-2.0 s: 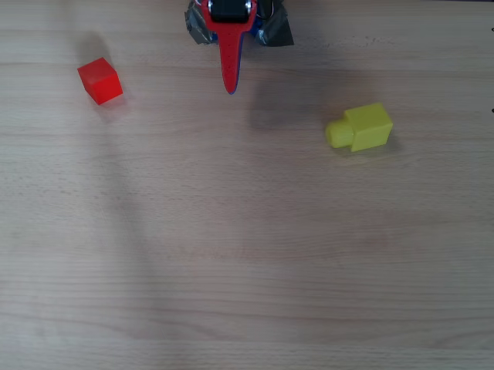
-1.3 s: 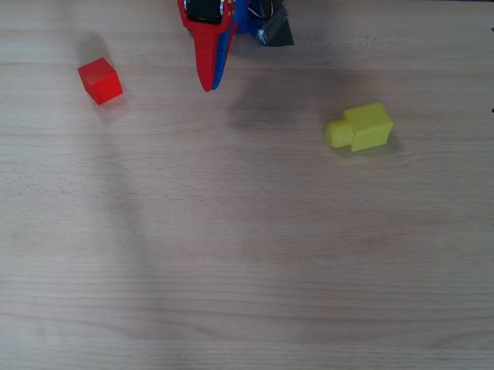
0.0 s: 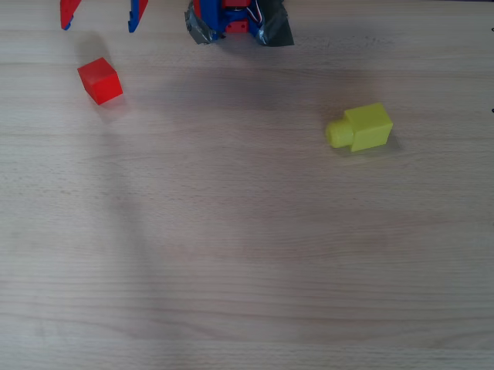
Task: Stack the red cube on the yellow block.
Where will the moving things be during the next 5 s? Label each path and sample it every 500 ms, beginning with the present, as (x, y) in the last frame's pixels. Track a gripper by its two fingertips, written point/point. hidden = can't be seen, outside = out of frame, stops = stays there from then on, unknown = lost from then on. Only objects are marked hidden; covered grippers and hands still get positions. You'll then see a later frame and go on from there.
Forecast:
red cube: (100, 81) (100, 81) (100, 81) (100, 81) (100, 81) (100, 81) (103, 80) (115, 72) (193, 69) (332, 84) (370, 92)
gripper: (127, 34)/(69, 36) (112, 45)/(54, 57) (132, 36)/(77, 68) (125, 42)/(69, 81) (123, 60)/(66, 98) (133, 65)/(83, 104) (111, 85)/(90, 96) (107, 68)/(83, 77) (216, 101)/(201, 113) (341, 89)/(348, 103) (360, 98)/(372, 112)

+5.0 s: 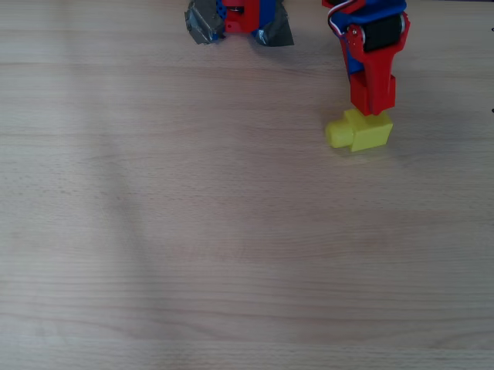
red cube: (373, 92) (375, 98) (379, 103) (379, 105) (381, 107) stops
gripper: (359, 99)/(372, 113) (362, 105)/(374, 120) (365, 108)/(378, 125) (364, 108)/(377, 125) (367, 109)/(385, 135) (364, 102)/(384, 135) (375, 92)/(399, 125) (371, 77)/(393, 109) (302, 74)/(302, 74) (245, 87)/(245, 87) (234, 89)/(234, 89)

